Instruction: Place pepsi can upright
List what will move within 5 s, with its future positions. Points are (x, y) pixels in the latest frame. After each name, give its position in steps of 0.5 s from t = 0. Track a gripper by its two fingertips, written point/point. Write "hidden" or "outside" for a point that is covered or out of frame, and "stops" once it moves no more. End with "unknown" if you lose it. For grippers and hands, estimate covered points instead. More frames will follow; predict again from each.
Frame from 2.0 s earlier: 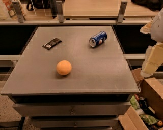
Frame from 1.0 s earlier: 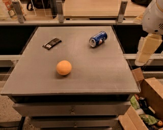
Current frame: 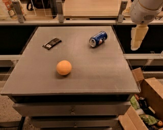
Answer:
blue Pepsi can: (98, 39) (98, 39) (98, 39) (98, 39) (98, 39) (98, 39) (98, 39) (98, 39) (98, 39) (99, 39) (102, 38)
robot gripper with yellow fingers: (134, 49)/(123, 13) (129, 48)/(116, 15) (125, 46)/(109, 17) (120, 45)/(103, 18) (117, 43)/(98, 20) (113, 45)/(93, 23) (111, 46)/(91, 26) (108, 47)/(90, 29) (101, 47)/(91, 36) (100, 45)/(92, 35) (102, 44)/(94, 33)

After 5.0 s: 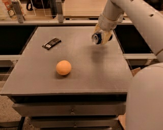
blue Pepsi can: (102, 38) (106, 35) (106, 32) (101, 26) (98, 20) (95, 22) (93, 30) (93, 38) (95, 44) (96, 49) (97, 51)
robot gripper with yellow fingers: (102, 44)/(94, 33) (105, 42)/(98, 30) (103, 39)/(99, 26) (98, 33)/(97, 17) (95, 25)/(96, 10) (92, 26)/(95, 12) (90, 34)/(93, 20) (90, 41)/(93, 28) (93, 47)/(95, 35) (94, 52)/(97, 40) (97, 58)/(99, 41)

